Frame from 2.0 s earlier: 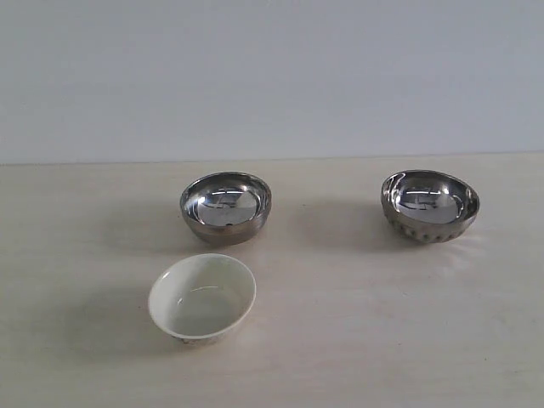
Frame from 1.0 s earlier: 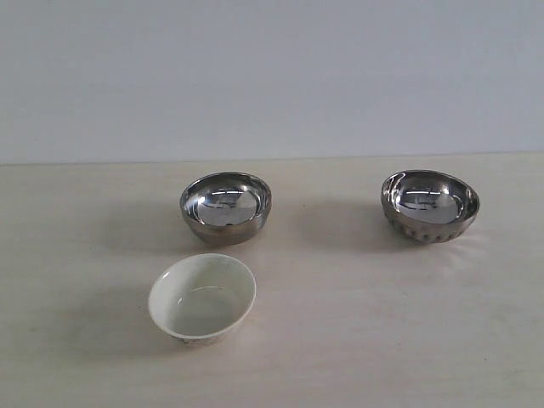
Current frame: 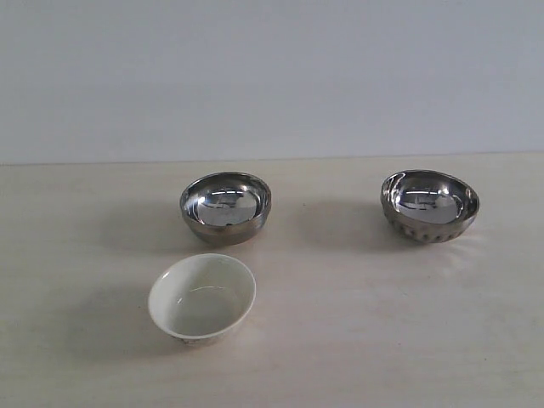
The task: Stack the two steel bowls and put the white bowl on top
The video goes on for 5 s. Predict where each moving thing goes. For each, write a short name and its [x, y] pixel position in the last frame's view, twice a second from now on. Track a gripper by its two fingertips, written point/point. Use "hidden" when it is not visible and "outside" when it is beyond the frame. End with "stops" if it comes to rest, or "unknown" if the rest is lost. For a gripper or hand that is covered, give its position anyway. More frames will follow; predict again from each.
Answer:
smooth steel bowl: [225, 208] [225, 208] [225, 208] [225, 208] [225, 208] [225, 208] [228, 214] [245, 187] [273, 175] [345, 235] [344, 277]
robot's left gripper: outside [52, 151]/[55, 151] [68, 179]/[112, 174] [139, 189]/[197, 185] [171, 210]/[223, 204] [184, 215]/[211, 211] [195, 213]/[203, 212] [194, 180]/[202, 178] [247, 168]/[256, 167] [315, 214]/[324, 215] [304, 254]/[313, 256]

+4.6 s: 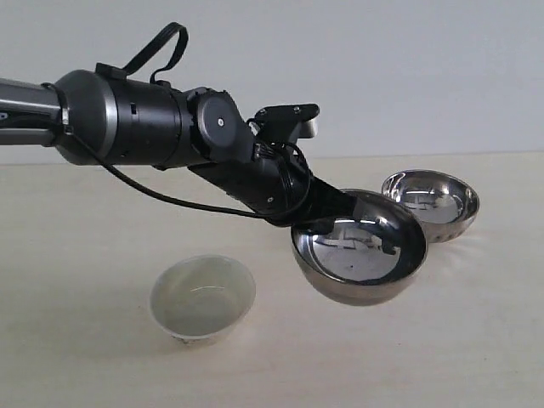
smooth steel bowl: [359, 247] [340, 285] [341, 297] [336, 301] stops
white bowl: [202, 298] [202, 298] [202, 298] [194, 302] stops
robot's left gripper: [320, 225]/[330, 227] [303, 263]/[312, 264] [303, 281]/[312, 282] [288, 278]/[327, 283] [297, 217]/[335, 222] [301, 154]/[304, 155] [240, 112]/[243, 113] [99, 154]/[102, 155] [23, 249]/[25, 251] [24, 255]/[26, 257] outside

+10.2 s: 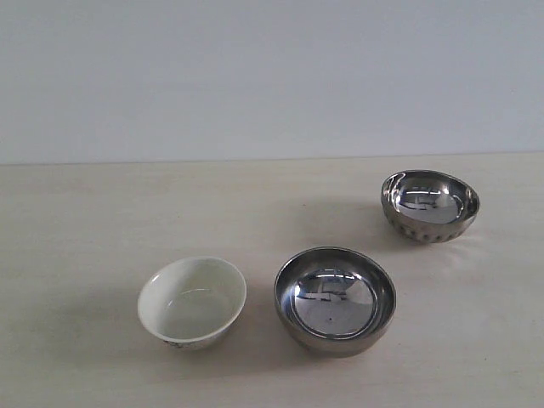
dimpled steel bowl: [430, 206] [430, 206] [430, 206] [430, 206] [430, 206] [430, 206] [430, 206] [430, 206] [430, 206] [427, 213] [421, 180]
robot's right gripper: outside outside outside outside [484, 164]/[485, 164] [411, 187]/[470, 190] [437, 194]/[495, 197] [475, 207]/[531, 220] [459, 210]/[510, 223] [457, 218]/[461, 219] [463, 176]/[466, 176]

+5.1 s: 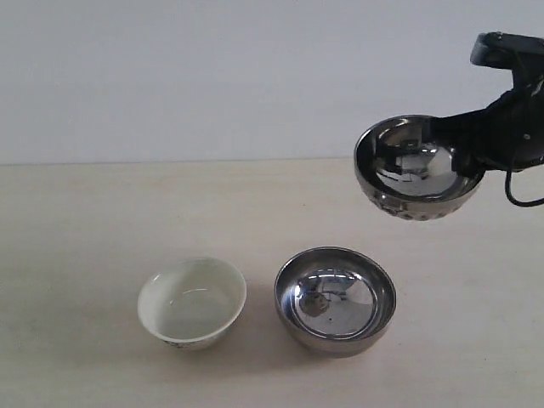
dimpled steel bowl: [419, 167] [358, 247] [340, 267] [332, 280] [331, 284] [332, 289] [332, 296] stops
robot's right gripper: [456, 165]/[459, 166] [392, 237]/[395, 238] [389, 263]/[392, 263] [366, 268]/[369, 268] [365, 264]/[368, 263] [365, 271]/[368, 271] [350, 270]/[381, 266] [342, 247]/[370, 245] [347, 262]/[347, 262] [310, 312]/[310, 312] [311, 320]/[311, 319]

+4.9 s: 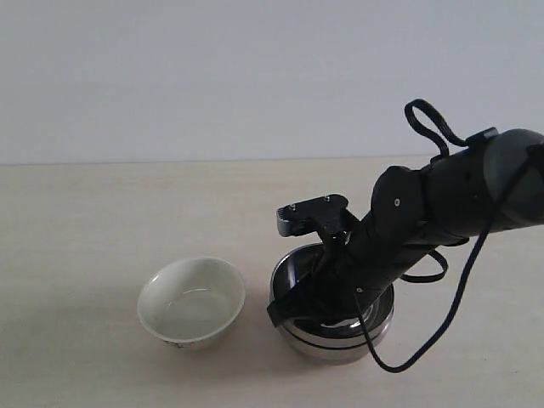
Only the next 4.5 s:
white bowl: [192, 303] [192, 303] [192, 303] [192, 303] [190, 302] [185, 302] [182, 302] [181, 301] [179, 301] [174, 297]
robot's right gripper: [311, 320]/[311, 319] [302, 304]/[303, 304] [284, 226]/[292, 224] [192, 307]/[242, 282] [196, 324]/[244, 302] [200, 331]/[246, 310] [222, 316]/[224, 316] [183, 262]/[203, 255] [189, 271]/[223, 248] [210, 279]/[212, 277]

